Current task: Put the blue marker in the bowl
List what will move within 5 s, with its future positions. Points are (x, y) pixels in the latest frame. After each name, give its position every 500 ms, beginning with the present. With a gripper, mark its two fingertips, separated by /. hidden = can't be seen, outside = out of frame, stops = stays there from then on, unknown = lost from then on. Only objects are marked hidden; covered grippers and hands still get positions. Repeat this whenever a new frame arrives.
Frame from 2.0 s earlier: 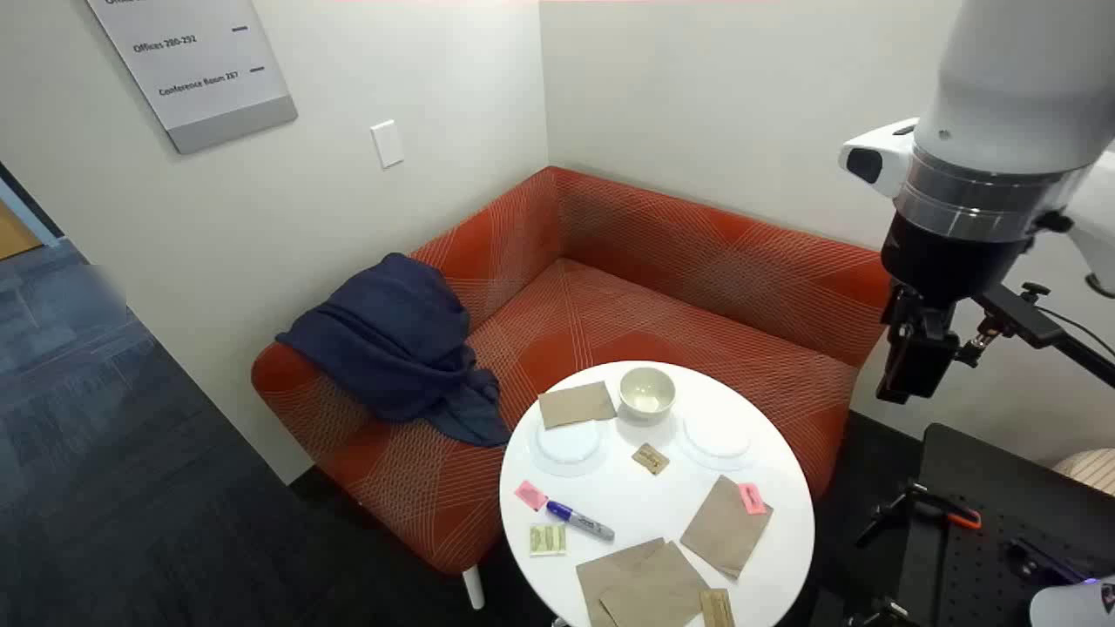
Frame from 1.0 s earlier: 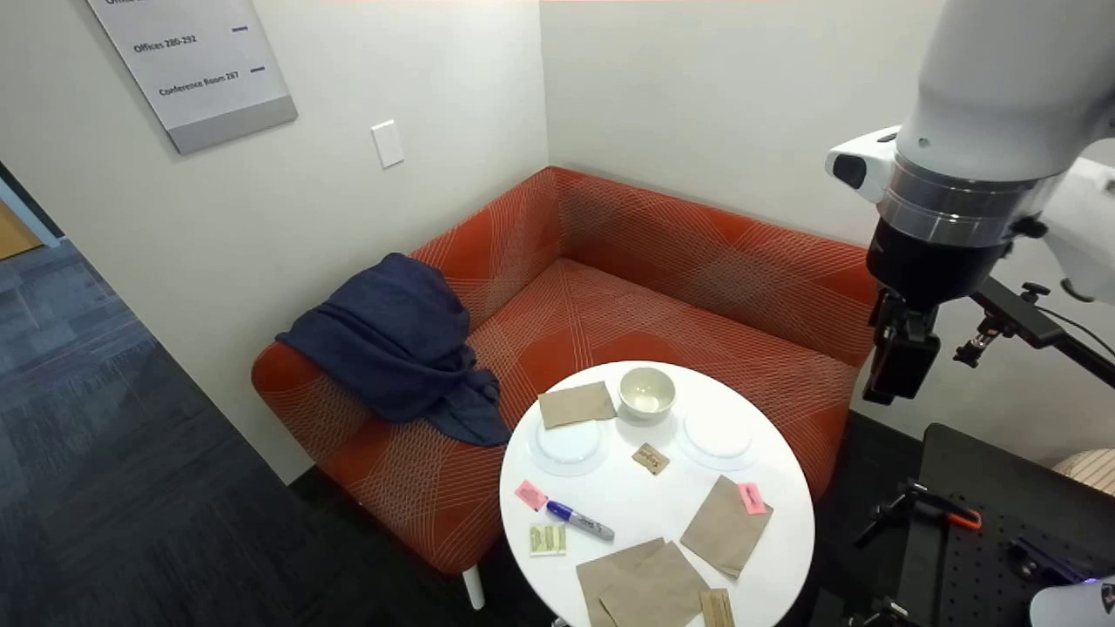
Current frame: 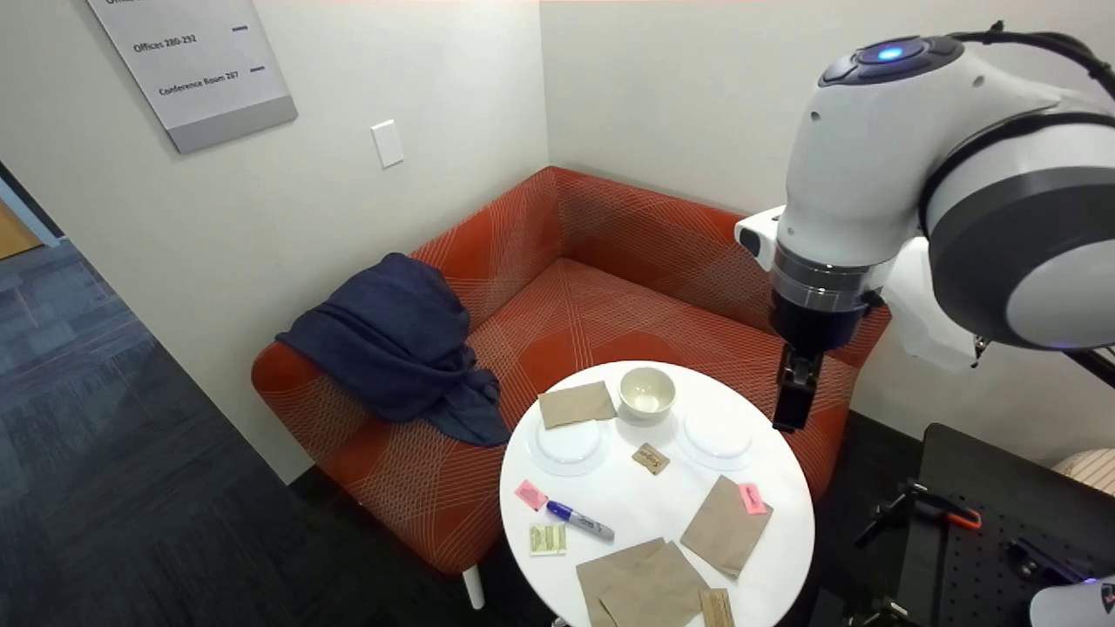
gripper: (789, 366)/(780, 425) (761, 385)/(751, 442) (741, 391)/(732, 445) (719, 411)/(709, 463) (685, 423)/(670, 472) (650, 442)/(625, 489) (639, 457)/(610, 502) (639, 457)/(610, 502) (635, 465)/(607, 509) (620, 475)/(593, 517) (614, 479)/(589, 521)

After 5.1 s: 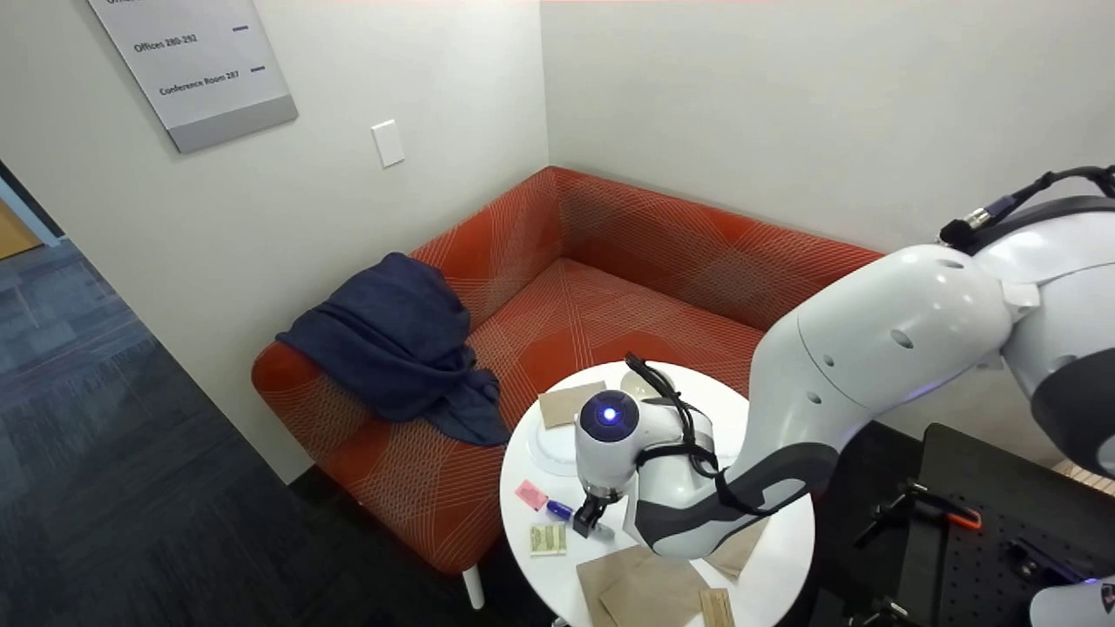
blue marker: (580, 521) (580, 521) (580, 521) (580, 521) (575, 519) (571, 509) (575, 491) (594, 459) (621, 422) (649, 383) (664, 361)
gripper: (614, 481)/(589, 523) (613, 487)/(591, 529) (601, 491)/(577, 532) (588, 498)/(567, 531) (570, 509)/(563, 521) (566, 508)/(559, 518) (562, 484)/(555, 495) (581, 451)/(573, 461) (618, 418)/(610, 426) (646, 382)/(636, 387) (664, 349)/(653, 352)

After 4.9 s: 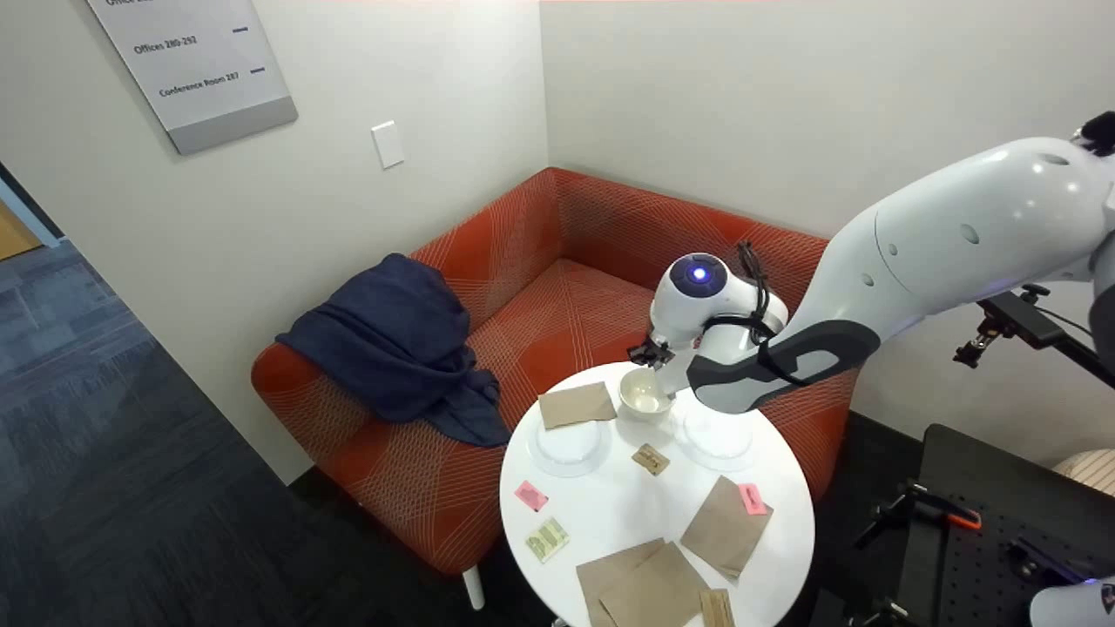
blue marker: (664, 361) hidden hidden hidden (646, 379) stops
gripper: (660, 356)/(649, 360) (670, 344)/(659, 346) (669, 348)/(657, 349) (660, 348)/(649, 349) (652, 354)/(641, 355) (657, 353)/(627, 356) (658, 345)/(618, 350) (660, 345)/(619, 355) (663, 359)/(623, 374) (674, 377)/(636, 398) (684, 392)/(648, 416)

